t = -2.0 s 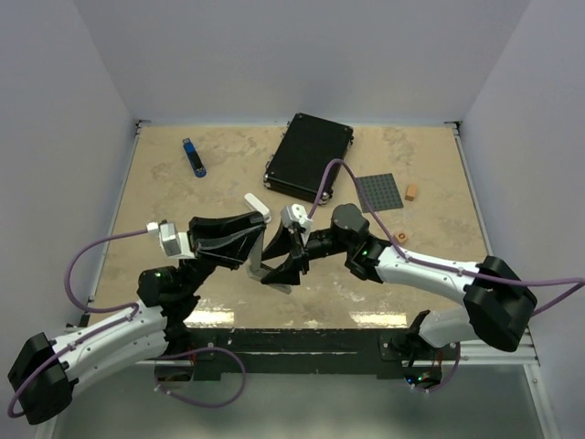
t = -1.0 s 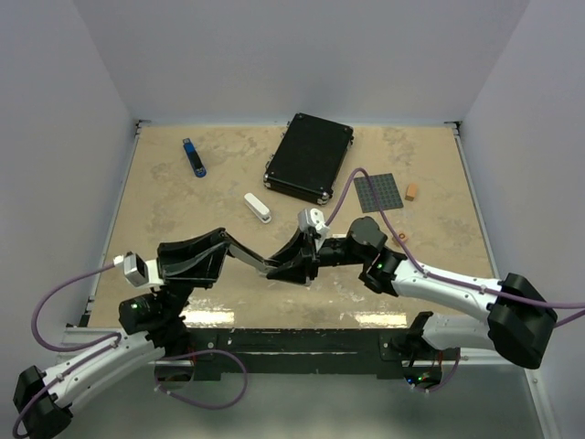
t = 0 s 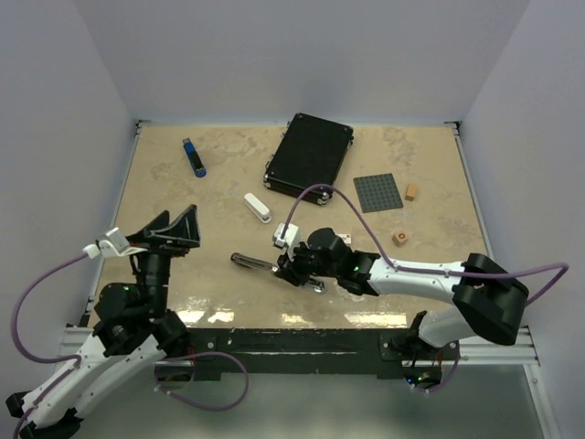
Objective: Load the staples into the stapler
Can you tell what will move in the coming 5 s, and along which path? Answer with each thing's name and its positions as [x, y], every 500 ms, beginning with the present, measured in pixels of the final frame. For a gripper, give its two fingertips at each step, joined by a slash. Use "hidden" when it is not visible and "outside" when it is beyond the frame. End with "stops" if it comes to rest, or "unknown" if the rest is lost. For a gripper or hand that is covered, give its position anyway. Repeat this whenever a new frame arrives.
grey and black stapler: [278, 272] [281, 281] [281, 281] [277, 274] [270, 266] [267, 262] stops
robot's left gripper: [167, 210]/[193, 204] [156, 209]/[194, 205] [164, 211]/[204, 211] [172, 213]/[211, 216] stops
robot's right gripper: [275, 273]/[279, 265] [264, 268]/[264, 268] [273, 281]/[286, 266] [283, 284]/[286, 280] [271, 266]/[274, 263] [274, 247]/[290, 235] [308, 234]/[319, 228] [312, 237]/[318, 234] [313, 240]/[319, 237] [311, 242]/[315, 239] [307, 246]/[310, 243]

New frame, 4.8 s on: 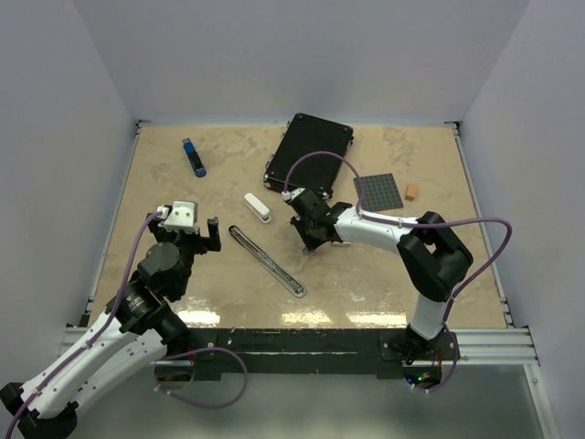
robot's right gripper: [308, 244]/[311, 242] [308, 245]/[315, 240] [307, 251]/[312, 245] [308, 251]/[313, 245] [306, 248]/[311, 242] [308, 248]/[312, 243] [307, 248]/[310, 245] [309, 248]/[310, 246] [307, 242]/[309, 240] [309, 273]/[311, 271] [306, 276]/[308, 274]

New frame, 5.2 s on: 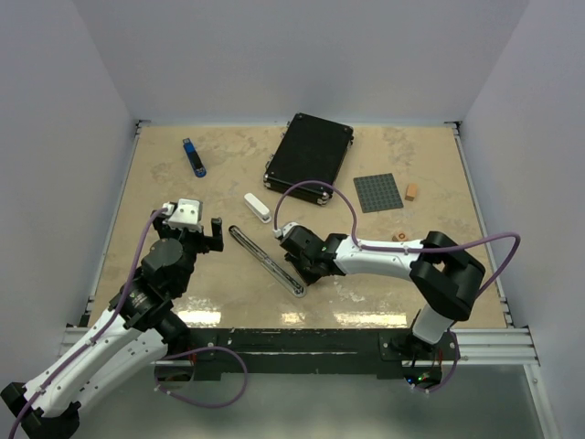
robot's right gripper: [305, 277]/[310, 273] [303, 279]/[312, 273] [306, 276]/[313, 271] [307, 276]/[312, 272] [310, 273]/[313, 271] [291, 258]/[293, 255] [281, 265]/[283, 263] [282, 269]/[284, 267] stops

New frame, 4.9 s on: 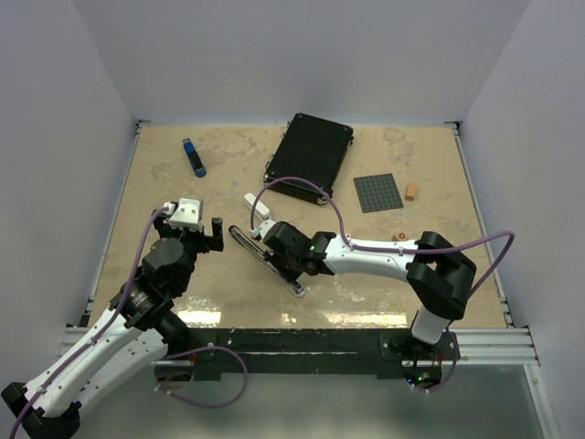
robot's left gripper: [181, 212]/[219, 218] [181, 212]/[219, 218] [181, 212]/[219, 218] [181, 212]/[219, 218] [182, 212]/[219, 218] [182, 212]/[219, 218] [183, 212]/[220, 218] [194, 218]/[230, 220] [212, 238]/[242, 231] [222, 243]/[249, 233] [233, 235]/[250, 229]
robot's right gripper: [283, 274]/[285, 271] [283, 274]/[285, 272] [282, 276]/[286, 272] [282, 275]/[288, 268] [281, 269]/[287, 263] [283, 270]/[289, 264] [293, 279]/[300, 273] [293, 282]/[306, 269] [290, 287]/[301, 276] [290, 291]/[298, 283] [293, 289]/[296, 286]

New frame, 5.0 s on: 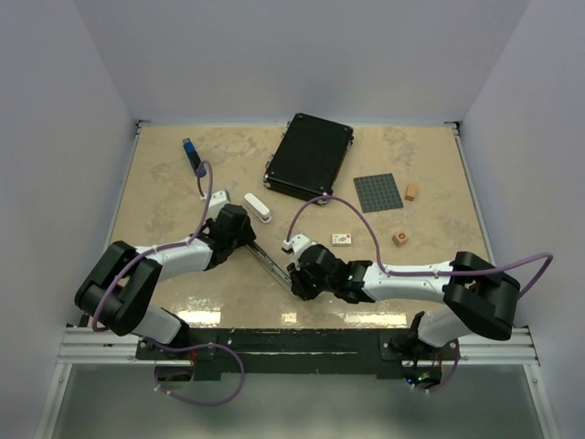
grey and black stapler: [267, 262] [270, 263] [276, 268] [281, 275] [279, 273] [275, 268] [272, 266] [271, 265] [266, 263] [257, 247] hidden
robot's left gripper: [233, 235]/[250, 229] [234, 231]/[244, 227] [249, 236]/[262, 233] [256, 255]/[277, 254] [261, 267]/[284, 269] [246, 255]/[271, 254] [205, 221]/[235, 217] [179, 217]/[215, 213] [174, 217]/[209, 212] [172, 218]/[207, 212] [168, 218]/[203, 211]
robot's right gripper: [293, 289]/[296, 286] [291, 290]/[295, 287] [289, 286]/[292, 283] [283, 278]/[286, 276] [285, 277]/[288, 275] [284, 282]/[290, 277] [282, 284]/[297, 272] [279, 276]/[289, 267] [278, 277]/[284, 272] [268, 263]/[274, 258] [254, 225]/[260, 220]

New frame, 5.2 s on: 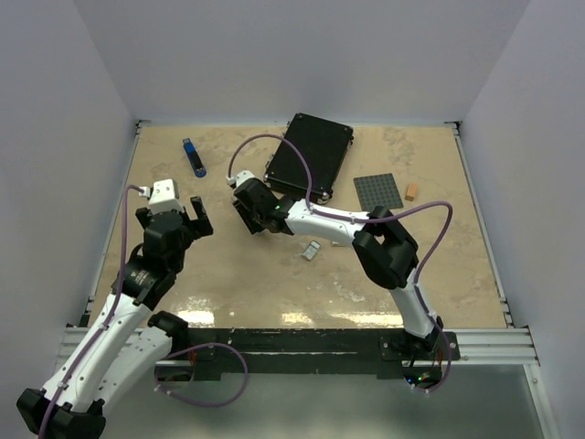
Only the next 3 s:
robot's left gripper: [168, 218]/[203, 211] [165, 217]/[200, 209] [159, 216]/[193, 207] [132, 223]/[165, 206] [121, 228]/[152, 207] stops
robot's right gripper: [251, 223]/[261, 216] [273, 169]/[299, 159] [385, 146]/[418, 153] [448, 157]/[480, 173] [453, 184]/[490, 195] [452, 207]/[490, 214] [449, 207]/[487, 212]

